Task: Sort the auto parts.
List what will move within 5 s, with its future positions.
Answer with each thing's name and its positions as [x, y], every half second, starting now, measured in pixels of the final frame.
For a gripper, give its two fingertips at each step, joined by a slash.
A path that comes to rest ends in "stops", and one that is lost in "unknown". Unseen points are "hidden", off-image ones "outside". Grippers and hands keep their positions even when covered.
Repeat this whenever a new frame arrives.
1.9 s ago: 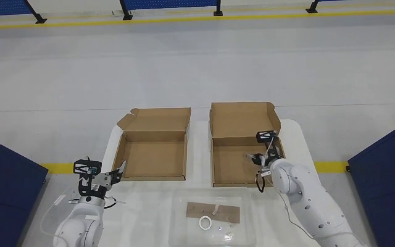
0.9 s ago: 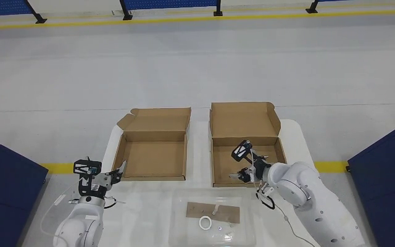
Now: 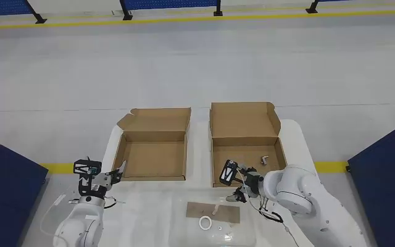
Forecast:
robot's right gripper: [227, 201]/[241, 166] [223, 226]/[228, 184] [222, 233]/[225, 190] [222, 237]/[223, 193] [222, 240]/[223, 197] [223, 242]/[223, 199] [222, 243]/[221, 202] [220, 236]/[220, 215] [219, 237]/[218, 217] [220, 236]/[219, 220] [220, 234]/[220, 224]

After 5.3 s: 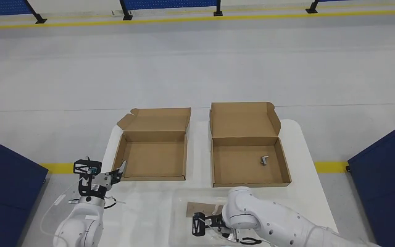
small metal bolt: hidden hidden hidden hidden hidden [217, 223] [215, 224] [217, 224] [219, 223] [224, 214] [227, 208]
robot's right gripper: [219, 231]/[219, 226] [218, 227]/[218, 227] [217, 227]/[217, 226] [216, 227]/[216, 227] [218, 227]/[218, 226] [217, 224]/[216, 223] [218, 223]/[218, 222] [216, 223]/[215, 222] [221, 223]/[221, 222] [226, 215]/[225, 214] [230, 206]/[229, 206]

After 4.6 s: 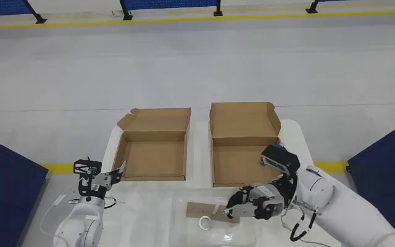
small metal bolt: [226, 211] [227, 207] [245, 201] [262, 195] [270, 189] [262, 183] [267, 180] [267, 180] [263, 181] [264, 179] [247, 171]
robot's right gripper: [228, 211]/[228, 210] [230, 207]/[229, 206] [263, 194]/[261, 194] [269, 192]/[267, 192] [276, 189]/[274, 189] [281, 179]/[278, 180] [254, 183]/[252, 183] [281, 177]/[278, 177] [261, 182]/[259, 182] [268, 179]/[266, 179] [246, 168]/[245, 168]

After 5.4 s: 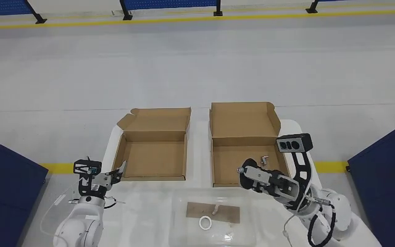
small metal bolt: [241, 170] [238, 158] [237, 152] [238, 150] hidden hidden hidden hidden hidden hidden hidden
robot's right gripper: [242, 170]/[241, 170] [235, 154]/[235, 154] [237, 153]/[237, 153] [238, 149]/[238, 149] [238, 147]/[238, 147] [246, 144]/[246, 145] [246, 147]/[246, 147] [245, 147]/[246, 147] [243, 152]/[244, 152] stops

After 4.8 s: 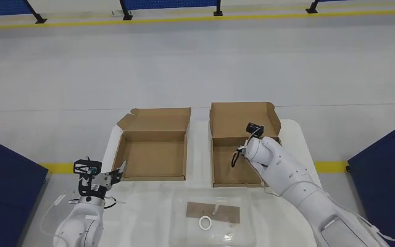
robot's right gripper: [244, 152]/[244, 153] [241, 151]/[247, 154] [235, 149]/[249, 154] [231, 150]/[261, 161] [224, 154]/[254, 159] [221, 169]/[252, 165] [215, 191]/[244, 171] [212, 209]/[237, 182] [211, 219]/[233, 188] [213, 228]/[233, 194] [211, 233]/[229, 198]

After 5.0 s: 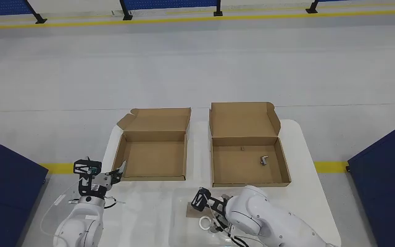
robot's right gripper: [211, 233]/[229, 198] [210, 232]/[227, 198] [209, 232]/[226, 198] [207, 225]/[221, 199] [210, 217]/[216, 206] [211, 215]/[213, 211] [212, 212]/[213, 211] [211, 213]/[211, 213] [209, 216]/[210, 216] [211, 221]/[212, 221] [215, 217]/[215, 216]

